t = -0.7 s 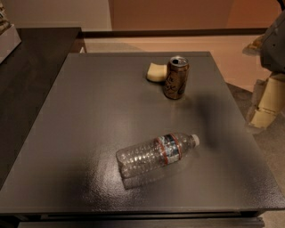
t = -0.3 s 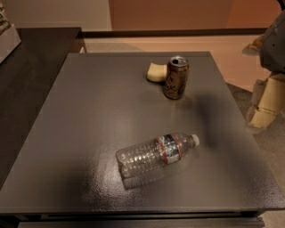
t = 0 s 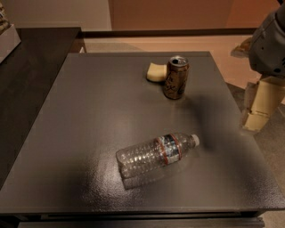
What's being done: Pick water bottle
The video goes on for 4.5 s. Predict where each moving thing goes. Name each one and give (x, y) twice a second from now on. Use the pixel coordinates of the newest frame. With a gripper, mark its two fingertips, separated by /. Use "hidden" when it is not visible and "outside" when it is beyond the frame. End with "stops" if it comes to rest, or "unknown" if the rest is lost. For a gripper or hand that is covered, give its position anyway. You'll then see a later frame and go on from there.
clear plastic water bottle: (155, 154) (155, 154) (155, 154) (155, 154) (155, 154) (155, 153) (155, 152) (158, 145) (165, 124) (171, 104)
robot gripper: (247, 133)/(232, 54) (232, 149)/(211, 68) (220, 161)/(195, 80) (210, 171)/(182, 92) (200, 181)/(168, 104) (191, 173)/(167, 115) (182, 166)/(166, 125) (178, 154)/(168, 127) (187, 134)/(176, 106) (196, 116)/(184, 85)

